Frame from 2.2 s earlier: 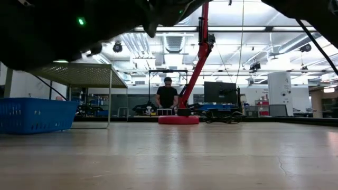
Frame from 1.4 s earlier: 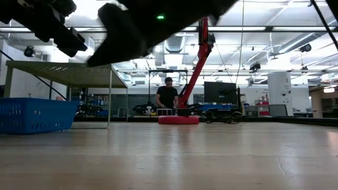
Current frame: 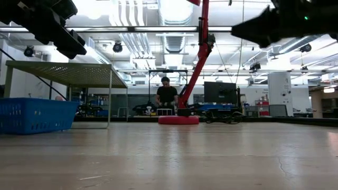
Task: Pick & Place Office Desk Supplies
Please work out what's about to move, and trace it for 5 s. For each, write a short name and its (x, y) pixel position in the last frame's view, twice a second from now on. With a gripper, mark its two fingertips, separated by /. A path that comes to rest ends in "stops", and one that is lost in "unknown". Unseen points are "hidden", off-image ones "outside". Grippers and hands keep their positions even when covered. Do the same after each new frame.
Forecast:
robot's left gripper: (85, 53)/(76, 46) (85, 53)/(76, 46) (85, 53)/(76, 46) (85, 53)/(76, 46) (85, 53)/(76, 46) (85, 53)/(76, 46) (85, 53)/(76, 46) (84, 50)/(73, 43) (73, 67)/(59, 63) (19, 65)/outside (6, 89)/outside
robot's right gripper: (229, 29)/(229, 32) (253, 42)/(251, 45) (263, 48)/(260, 51) (269, 45)/(266, 48) (267, 45)/(264, 47) (269, 41)/(266, 44) stops

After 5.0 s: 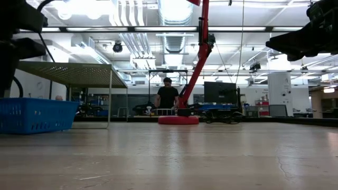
blue plastic basket: (31, 115) (31, 115) (31, 115) (30, 115) (30, 113) (33, 103) (39, 89) (54, 56) (72, 36) (86, 37) (94, 43)
robot's left gripper: (6, 89)/outside (7, 99)/outside (5, 109)/outside outside outside (14, 89)/(13, 89) (15, 81)/(14, 81) (35, 40)/(34, 40) (82, 22)/(82, 21) (86, 26)/(86, 25) (101, 34)/(100, 34)

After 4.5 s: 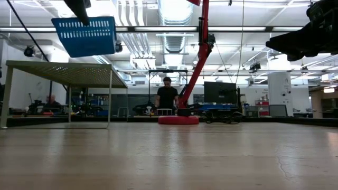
blue plastic basket: (86, 37) (94, 43) (99, 51) (97, 62) (101, 69) (104, 70) (100, 74) stops
robot's left gripper: (86, 26)/(86, 25) (101, 34)/(100, 34) (100, 45)/(100, 44) (99, 60)/(99, 59) (99, 65)/(98, 65) (102, 66)/(102, 66) (100, 73)/(100, 73) (99, 72)/(99, 71) (98, 71)/(97, 71) (98, 70)/(96, 70) (97, 68)/(94, 67)

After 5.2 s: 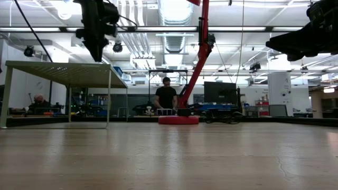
robot's left gripper: (99, 62)/(95, 62) (101, 45)/(99, 43) (81, 27)/(74, 22) (30, 26)/(16, 18) (31, 24)/(17, 15) (19, 58)/(4, 54) (19, 72)/outside (7, 90)/outside outside outside outside

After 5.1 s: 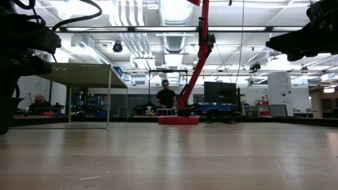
black plastic basket: (1, 115) (14, 111) (16, 109) (19, 101) (21, 83) (21, 62) (22, 42) (28, 33) (39, 27) (55, 31) (71, 42)
robot's left gripper: (2, 109)/outside (41, 98)/(40, 98) (43, 94)/(42, 93) (50, 90)/(49, 90) (43, 89)/(42, 88) (42, 76)/(41, 75) (51, 50)/(49, 47) (64, 39)/(64, 38) (69, 37)/(68, 36) (88, 34)/(88, 32) (90, 49)/(90, 49)

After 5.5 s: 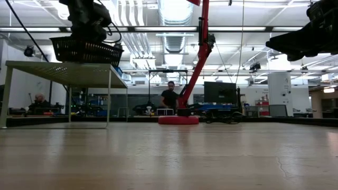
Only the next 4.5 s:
robot's left gripper: (89, 55)/(90, 54) (88, 57)/(91, 55) (89, 51)/(93, 48) (93, 31)/(96, 27) (87, 30)/(90, 27) (95, 41)/(99, 38) (97, 45)/(100, 43) (98, 51)/(100, 49) (91, 53)/(91, 52) (82, 50)/(83, 50)

